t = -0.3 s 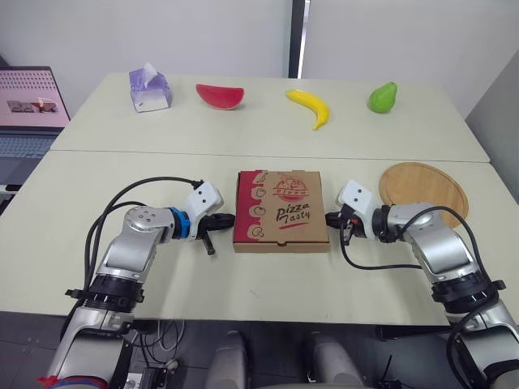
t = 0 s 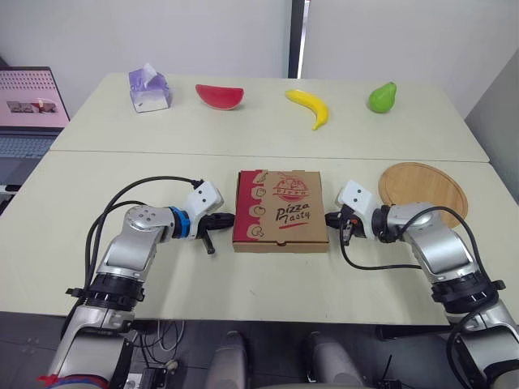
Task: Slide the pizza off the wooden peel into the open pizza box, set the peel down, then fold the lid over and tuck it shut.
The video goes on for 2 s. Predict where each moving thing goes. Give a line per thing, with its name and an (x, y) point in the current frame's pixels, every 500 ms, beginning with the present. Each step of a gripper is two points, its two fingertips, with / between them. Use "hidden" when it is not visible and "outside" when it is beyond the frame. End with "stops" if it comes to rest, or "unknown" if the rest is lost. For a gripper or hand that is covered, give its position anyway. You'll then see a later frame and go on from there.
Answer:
left gripper: (236, 217)/(236, 220) (230, 213)/(230, 216) (164, 207)/(164, 210) (97, 201)/(97, 204) (57, 198)/(57, 200)
right gripper: (324, 216)/(324, 220) (325, 217)/(325, 220) (386, 199)/(386, 201) (447, 180)/(447, 182) (484, 169)/(484, 171)

